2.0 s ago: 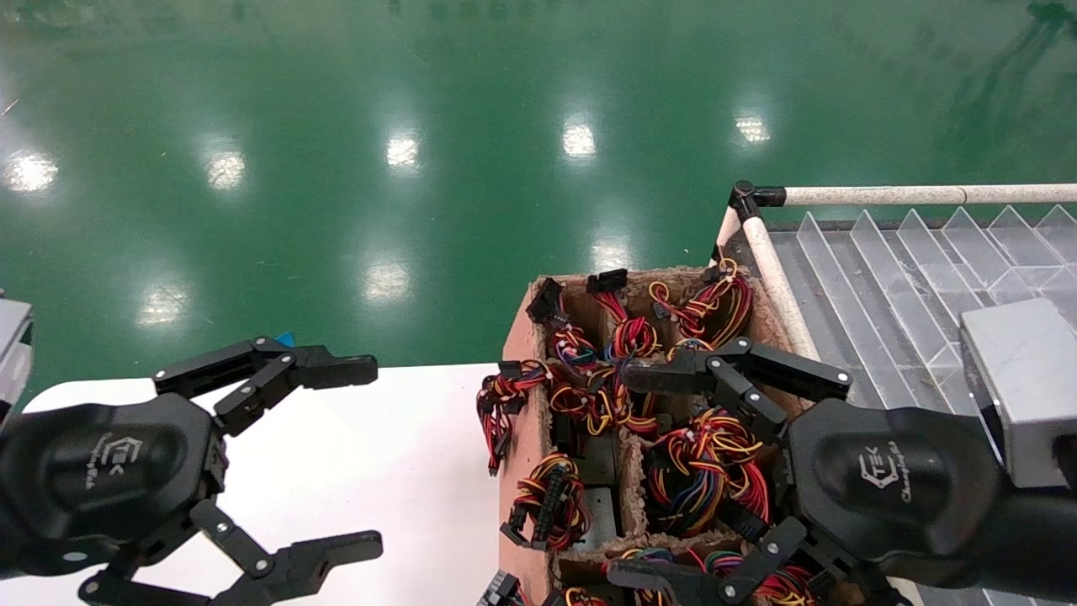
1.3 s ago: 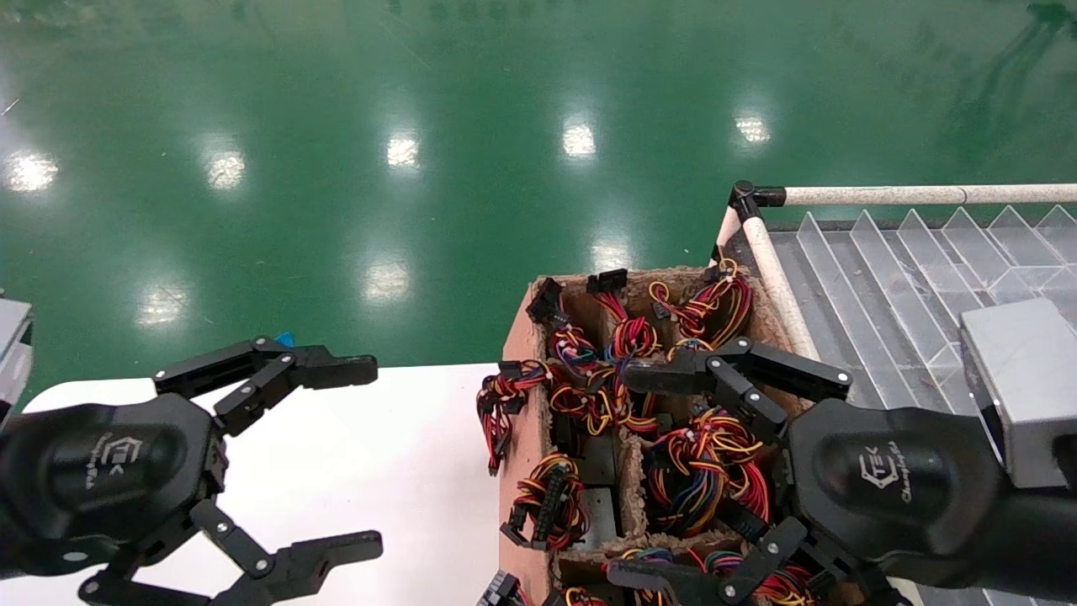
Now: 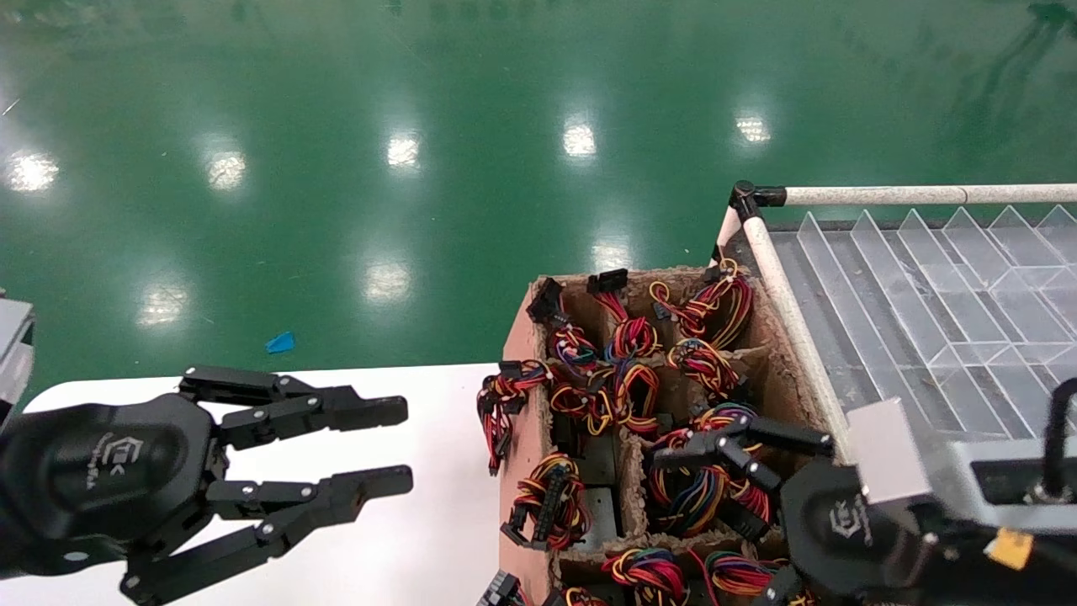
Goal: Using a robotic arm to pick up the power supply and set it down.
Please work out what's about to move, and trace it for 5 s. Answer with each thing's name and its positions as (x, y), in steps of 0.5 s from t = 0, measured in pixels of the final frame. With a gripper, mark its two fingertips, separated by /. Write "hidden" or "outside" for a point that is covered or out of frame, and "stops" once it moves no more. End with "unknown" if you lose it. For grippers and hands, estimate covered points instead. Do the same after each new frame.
grey power supply with coloured cables: (655, 577) (655, 577) (656, 578) (664, 577) (668, 569) (667, 485) (661, 286) (795, 187) (968, 221) (949, 197) (931, 187)
left gripper: (406, 409)/(411, 480) (409, 432)/(410, 455) stops
right gripper: (653, 456)/(660, 604) (650, 515)/(662, 604) (648, 529)/(654, 604) (638, 546)/(637, 583) (624, 501)/(623, 529) (641, 368)/(638, 387) (702, 105)/(697, 114) (852, 0)/(846, 2) (1006, 0)/(1001, 10) (1008, 25)/(1001, 42) (998, 15)/(993, 30)

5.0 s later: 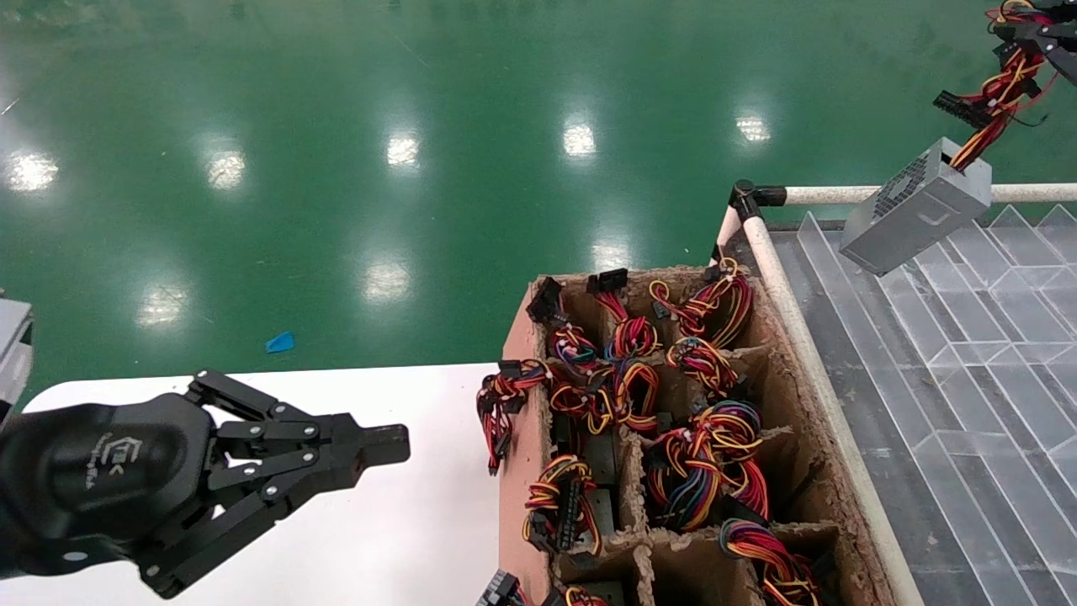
grey power supply with coloured cables: (931, 187) (932, 202) (933, 188) (926, 173) (894, 187) (906, 195) (908, 195) (891, 201) (887, 205) (894, 209) (893, 211)
right gripper: (998, 15)/(993, 30) (971, 38)/(973, 53) (966, 32)/(969, 48) (959, 24)/(962, 40) (932, 36)/(935, 53) (955, 47)/(959, 64) (965, 44)/(968, 61) (932, 57)/(935, 74) (917, 59)/(942, 47) (914, 45)/(974, 21) (906, 76)/(967, 35)

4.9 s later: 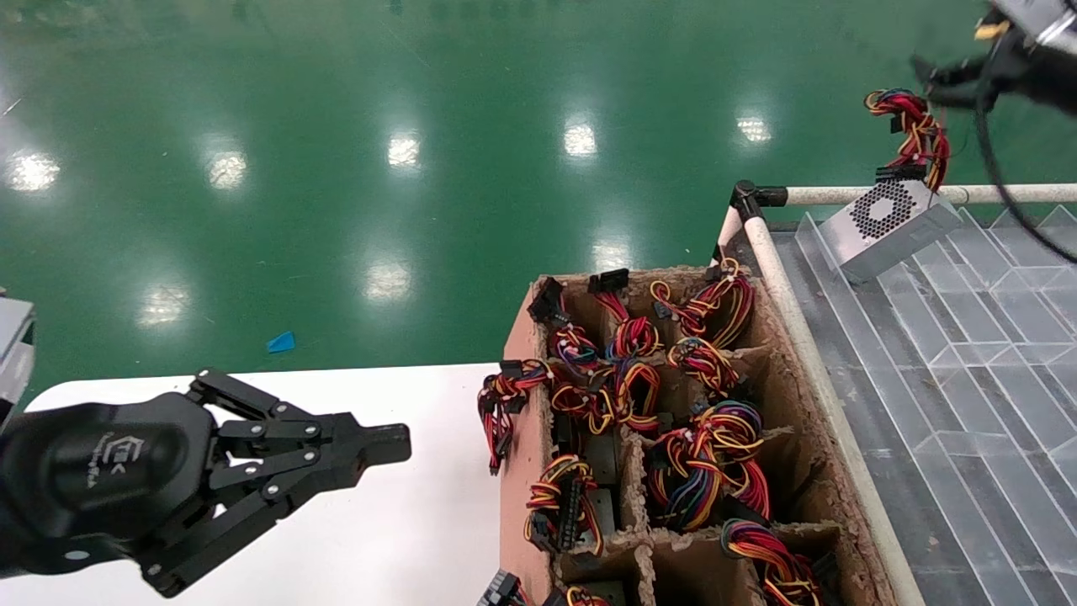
grey power supply with coloured cables: (894, 210) (891, 212) (889, 214) (884, 213) (876, 208) (868, 203) (865, 199) (850, 211) stops
left gripper: (409, 434)/(411, 451) (408, 434)/(410, 451) (406, 433)/(407, 449) (407, 434)/(409, 451) (407, 434)/(409, 451) (407, 434)/(409, 451) (407, 434)/(409, 451) (407, 434)/(409, 451) (406, 434)/(408, 451) (402, 423)/(405, 465) (397, 405)/(401, 489)
right gripper: (910, 64)/(973, 24) (889, 124)/(947, 83) (867, 182)/(921, 141) (872, 174)/(903, 155) (869, 147)/(893, 133) (865, 121)/(883, 112) (871, 98)/(887, 93) (883, 83)/(911, 59) (861, 81)/(917, 28) (813, 110)/(857, 84) (756, 157)/(760, 195)

